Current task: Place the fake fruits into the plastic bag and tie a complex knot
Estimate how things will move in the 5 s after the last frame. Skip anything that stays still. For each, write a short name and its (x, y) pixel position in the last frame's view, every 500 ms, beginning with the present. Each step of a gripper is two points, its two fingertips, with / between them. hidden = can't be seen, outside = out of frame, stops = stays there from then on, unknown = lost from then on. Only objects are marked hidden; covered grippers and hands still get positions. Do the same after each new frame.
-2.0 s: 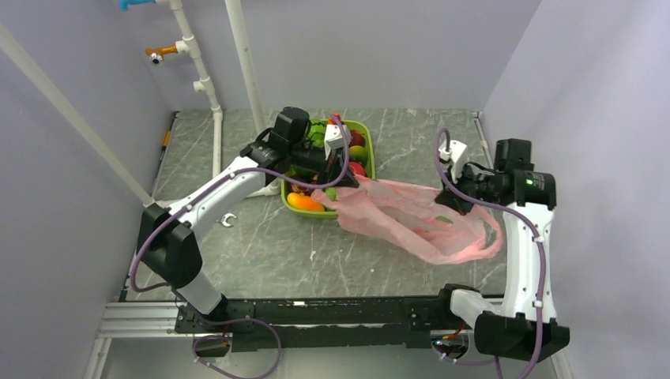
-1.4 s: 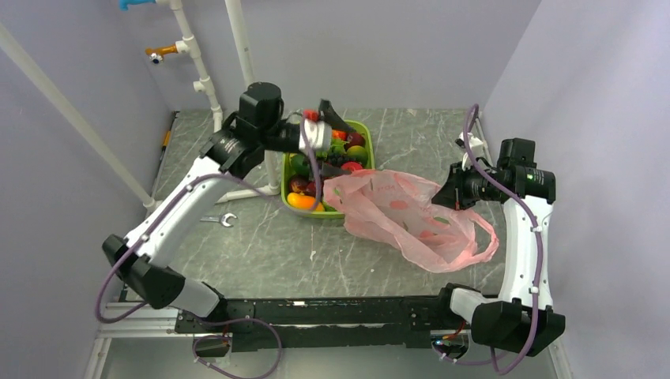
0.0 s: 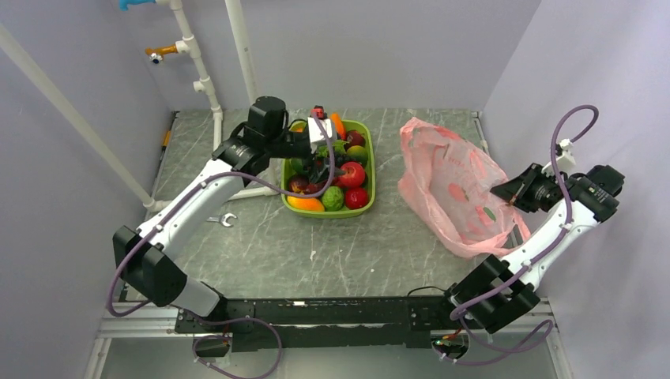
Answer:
pink plastic bag: (459, 191) (452, 188) (427, 188) (424, 188) (429, 188) (423, 193) (412, 196) stops
red round fake fruit: (352, 174) (352, 174) (353, 176) (362, 167) (403, 178) (407, 198) (391, 198) hidden hidden (399, 200) (397, 196)
robot's left gripper: (341, 140)/(346, 173) (347, 152)/(349, 179) (356, 164)/(354, 190) (354, 169)/(354, 183) (424, 136)/(423, 159) (401, 211)/(398, 228) (388, 190)/(384, 208) (394, 196)/(392, 218) (395, 128)/(400, 163) (325, 128)/(332, 153) (333, 137)/(335, 148)
robot's right gripper: (492, 189)/(492, 189) (466, 180)/(467, 181) (447, 186)/(448, 186) (443, 198)/(444, 198) (445, 193)/(445, 193) (456, 184)/(456, 184) (443, 201)/(443, 201) (448, 205)/(448, 205) stops

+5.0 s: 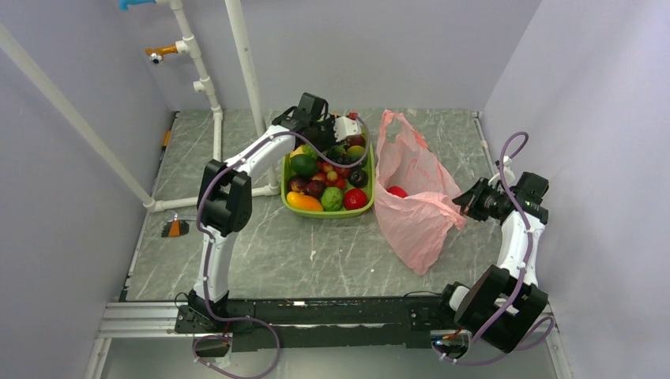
robot's left gripper: (333, 139)/(335, 148) (346, 123)/(347, 123) (413, 144)/(413, 145) (400, 180)/(402, 198) (366, 113)/(371, 150) (313, 143)/(310, 171) (310, 154)/(305, 175) (337, 129)/(337, 145) (415, 176)/(413, 193) (417, 162)/(417, 193) (378, 89)/(392, 119)

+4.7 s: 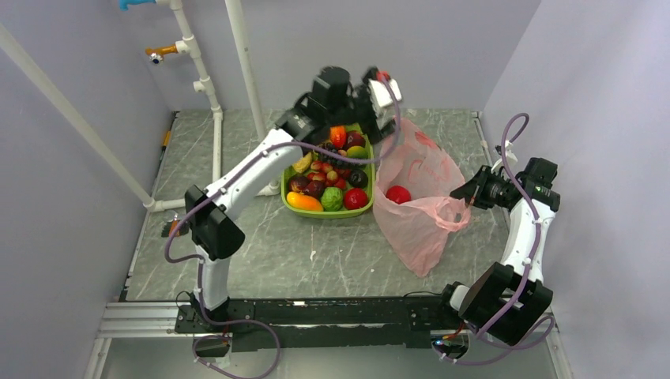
pink plastic bag: (419, 197) (420, 197) (426, 199) (432, 208) (369, 215) (338, 215) (335, 213) (332, 207) (332, 202) (338, 207) (336, 214)
red round fake fruit: (398, 196) (398, 196) (400, 200) (401, 218) (342, 229) hidden hidden hidden hidden hidden hidden
robot's left gripper: (390, 98)/(401, 130) (389, 111)/(401, 139) (408, 138)/(408, 138) (397, 190)/(397, 190) (302, 177)/(302, 177) (288, 161)/(288, 161) (285, 157)/(285, 157) (278, 154)/(278, 154) (257, 166)/(257, 166) (264, 132)/(280, 161) (368, 129)/(369, 171)
robot's right gripper: (451, 193)/(452, 193) (452, 193)/(452, 193) (466, 186)/(467, 186) (456, 172)/(457, 172) (371, 184)/(371, 184) (400, 155)/(419, 144) (396, 209)/(409, 197) (400, 195)/(400, 194) (419, 175)/(420, 175) (398, 157)/(398, 157) (388, 158)/(390, 155)

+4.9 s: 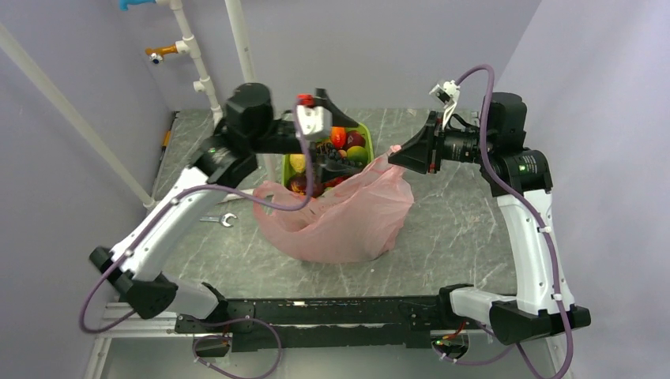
robot's left gripper: (358, 126)/(360, 168) (393, 151)/(392, 193) (390, 159)/(391, 159) (392, 160)/(392, 160) (391, 156)/(391, 156) (387, 152)/(387, 152) (338, 157)/(340, 191) (329, 226)/(329, 231) (347, 142)/(357, 171) (366, 158)/(366, 158) (366, 162)/(366, 162)
robot's right gripper: (389, 158)/(391, 154) (383, 157)/(383, 156) (391, 162)/(394, 151) (385, 185)/(399, 157) (362, 169)/(364, 164) (362, 193)/(362, 193) (362, 197)/(363, 197) (359, 203)/(359, 203) (354, 206)/(354, 205) (351, 211)/(363, 195) (341, 188)/(366, 176)

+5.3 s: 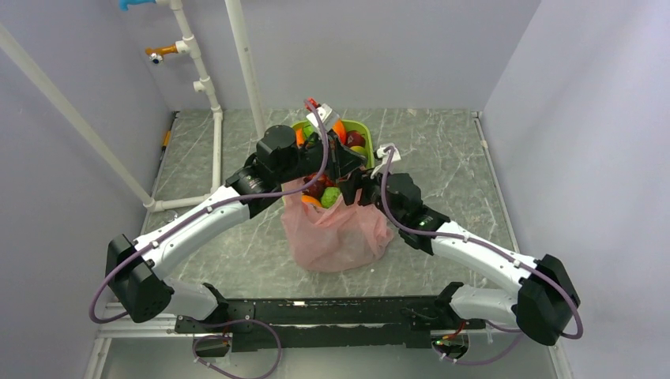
robot's left gripper: (366, 160)/(366, 160) (353, 162)/(353, 162) (315, 125)/(326, 149) (345, 173)/(342, 214) (355, 194)/(358, 215) (323, 173)/(323, 173) (329, 173)/(329, 173) (332, 175)/(332, 175) (324, 177)/(324, 177) stops
robot's right gripper: (339, 182)/(360, 176) (347, 204)/(349, 203) (349, 213)/(350, 213) (347, 211)/(347, 211) (349, 206)/(350, 206) (342, 213)/(359, 202) (336, 205)/(357, 180) (301, 196)/(318, 173) (306, 221)/(307, 219) (299, 228)/(306, 211) (306, 220)/(306, 220)

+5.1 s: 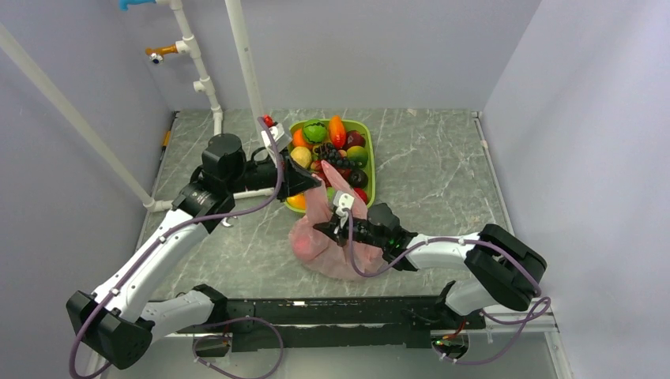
pink plastic bag: (336, 233) (337, 243) (338, 242) (339, 243) (342, 243) (342, 244) (342, 243) (342, 246) (342, 247) (343, 243) (344, 242)
robot's left gripper: (320, 180)/(320, 180) (289, 187)/(296, 216) (309, 205)/(310, 228) (321, 223)/(321, 223) (315, 225)/(315, 225) (316, 221)/(316, 221) (317, 213)/(317, 213) (330, 210)/(330, 210) (336, 217)/(336, 217) (313, 192)/(313, 211) (327, 227)/(327, 232)
robot's right gripper: (313, 227)/(313, 226) (320, 245)/(320, 244) (319, 243)/(319, 242) (320, 252)/(324, 232) (341, 227)/(353, 199) (344, 218)/(353, 197) (343, 213)/(344, 210) (337, 220)/(339, 215) (334, 219)/(336, 215) (341, 215)/(341, 214) (350, 213)/(351, 213)

